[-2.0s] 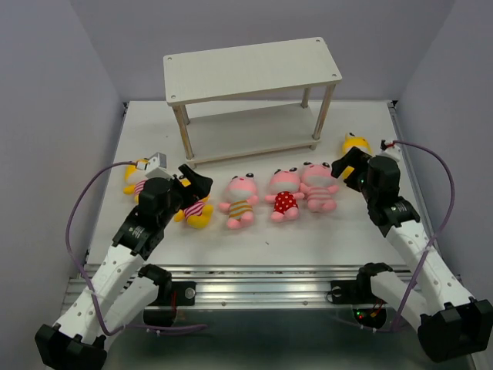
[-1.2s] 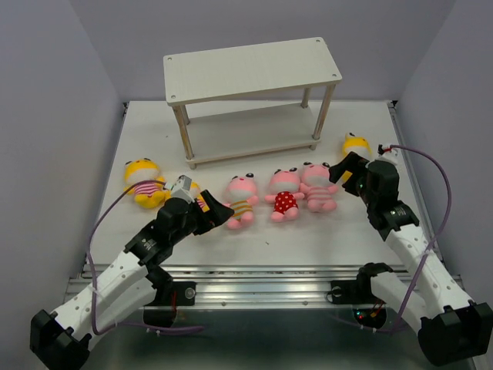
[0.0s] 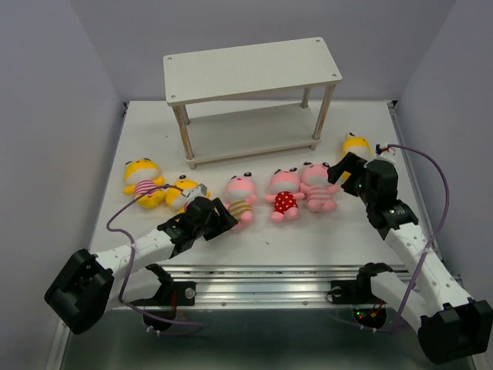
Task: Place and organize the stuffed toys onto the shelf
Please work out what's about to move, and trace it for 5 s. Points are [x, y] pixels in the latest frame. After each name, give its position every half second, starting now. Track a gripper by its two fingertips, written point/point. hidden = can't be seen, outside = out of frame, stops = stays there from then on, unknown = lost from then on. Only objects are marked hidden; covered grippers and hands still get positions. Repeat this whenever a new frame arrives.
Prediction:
pink plush with orange stripes: [240, 199] [240, 199] [243, 200] [235, 165] [231, 145] [221, 136] [213, 134] stops
robot's left gripper: [223, 228]/[237, 220] [233, 221]/[236, 219] [236, 214]/[236, 214] [231, 183]/[231, 183] [226, 163]/[226, 163] [219, 155]/[219, 155] [214, 152]/[214, 152] [215, 148]/[215, 148] [212, 149]/[215, 148] [210, 149]/[217, 147] [208, 147]/[220, 143]

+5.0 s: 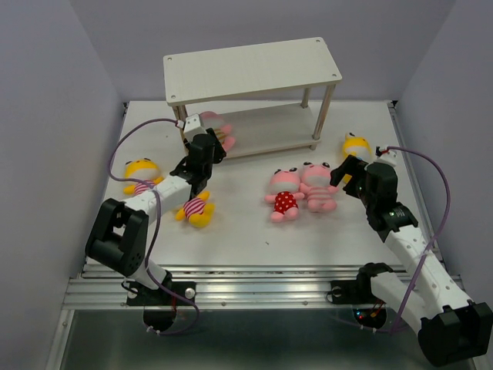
robot's left gripper: [208, 147]/[220, 142] [209, 148]/[223, 143] [214, 150]/[223, 148] [211, 145]/[211, 145] [209, 145]/[209, 145] [209, 149]/[209, 149] [199, 150]/[214, 144] [198, 167]/[220, 158] [179, 195]/[200, 182] stops
robot's right gripper: [333, 171]/[357, 180] [333, 171]/[356, 180] [333, 171]/[356, 180] [332, 171]/[356, 180] [332, 171]/[356, 180] [332, 171]/[356, 180] [332, 172]/[356, 180] [301, 188]/[324, 186] [282, 211]/[305, 205] [285, 211]/[300, 208] [291, 211]/[292, 211]

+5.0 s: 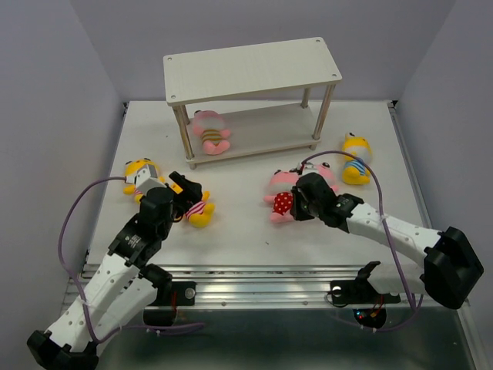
pink plush with red polka-dot outfit: [283, 195] [280, 194] [265, 161] [263, 139] [255, 132] [252, 130] [248, 129] [246, 126] [248, 126] stops
robot's right gripper: [291, 211]/[292, 211] [288, 204]/[288, 204] [275, 176]/[275, 176] [267, 151]/[267, 151] [263, 142]/[263, 142] [258, 142]/[258, 142] [256, 141]/[256, 141] [256, 138]/[258, 137] [260, 137]/[262, 136] [261, 137]/[263, 136] [259, 138]/[267, 136]

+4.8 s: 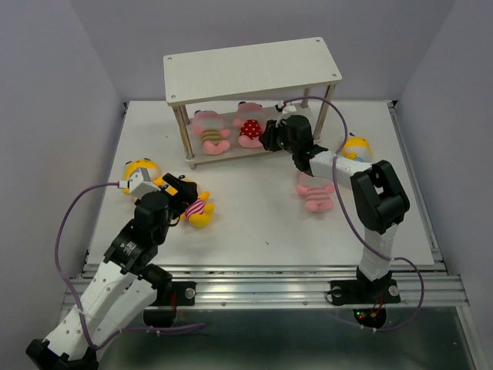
robot's left gripper: [175, 198]/[194, 183] [175, 198]/[194, 184] [176, 198]/[195, 184] [176, 198]/[195, 184] [176, 198]/[195, 184] [176, 198]/[195, 184] [176, 198]/[195, 184] [176, 198]/[195, 184] [176, 197]/[196, 183] [180, 195]/[200, 182] [184, 192]/[204, 180]
robot's right gripper: [259, 137]/[266, 136] [257, 138]/[268, 136] [256, 138]/[269, 134] [254, 140]/[266, 137] [256, 142]/[263, 140] [260, 142]/[262, 141] [262, 141]/[264, 140] [262, 140]/[268, 138] [259, 142]/[276, 135] [284, 158]/[308, 155] [319, 197]/[345, 203]

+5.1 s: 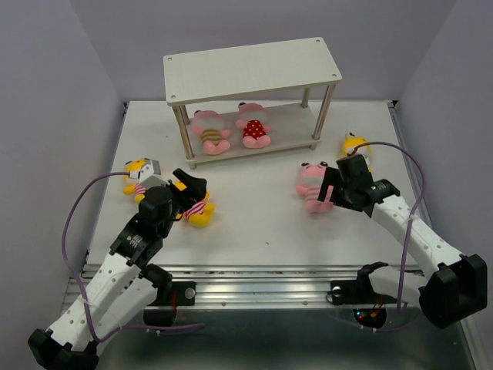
pink plush with pink stripes: [316, 188] [316, 188] [315, 187] [318, 180] [309, 148] [299, 130] [293, 124] [291, 121] stops
robot's right gripper: [321, 197]/[345, 203] [322, 205]/[338, 209] [327, 203]/[328, 203] [329, 187]/[329, 187] [319, 159]/[319, 159] [308, 138]/[308, 138] [301, 133]/[301, 133] [301, 131]/[301, 131] [301, 129]/[308, 131] [300, 125]/[314, 129] [295, 133]/[316, 138]

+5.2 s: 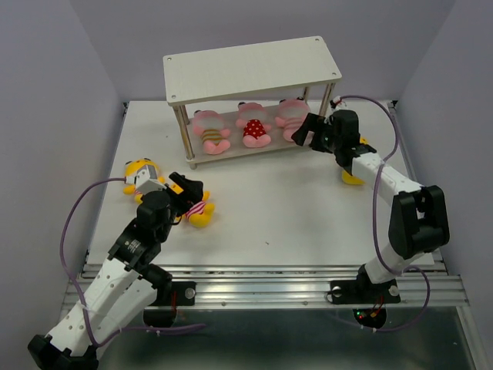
robot's right gripper: [291, 137]/[311, 141] [284, 137]/[303, 142] [285, 134]/[304, 139] [285, 130]/[305, 136] [287, 128]/[307, 135] [293, 134]/[313, 141] [328, 155]/[353, 166] [337, 171]/[361, 182] [341, 166]/[363, 178] [345, 168]/[361, 176] [355, 172]/[355, 172]

